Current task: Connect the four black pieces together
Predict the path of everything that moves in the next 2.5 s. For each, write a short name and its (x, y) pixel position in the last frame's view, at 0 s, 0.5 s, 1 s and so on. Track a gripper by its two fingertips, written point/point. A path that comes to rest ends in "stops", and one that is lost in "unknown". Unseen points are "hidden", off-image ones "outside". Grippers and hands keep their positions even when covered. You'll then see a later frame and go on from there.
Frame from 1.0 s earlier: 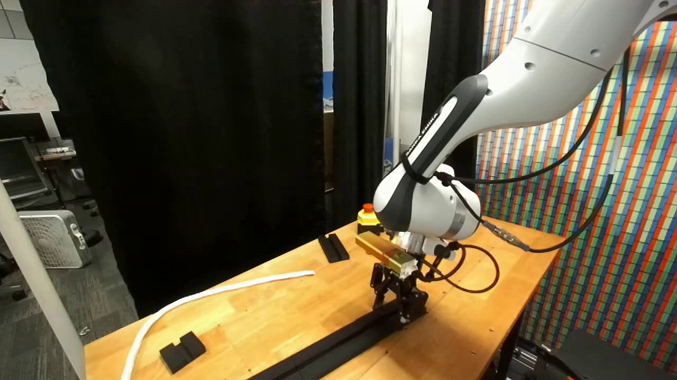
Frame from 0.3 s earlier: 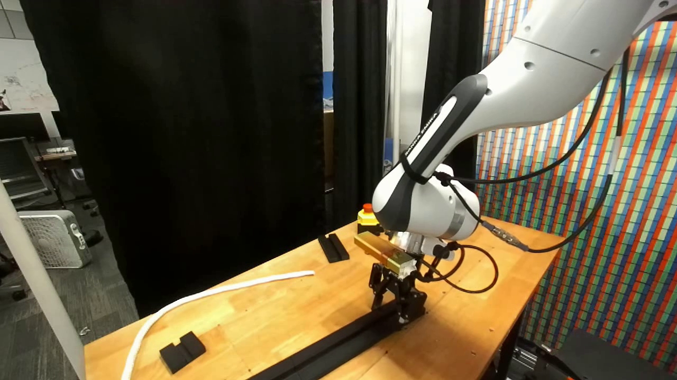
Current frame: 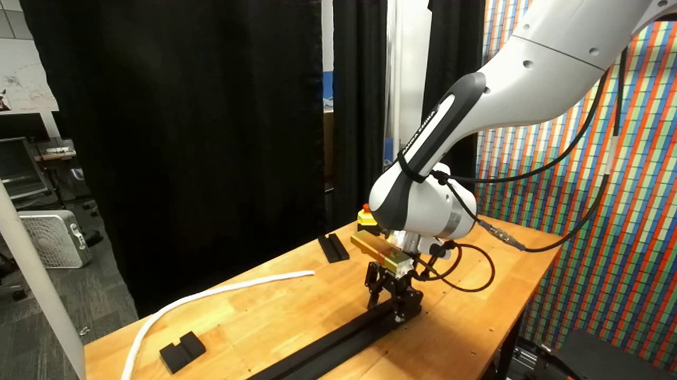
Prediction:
gripper: (393, 328)/(372, 310) (392, 327)/(366, 304) (392, 325)/(365, 302) (434, 289)/(395, 277) (468, 237)/(424, 237) (474, 208)/(435, 216)

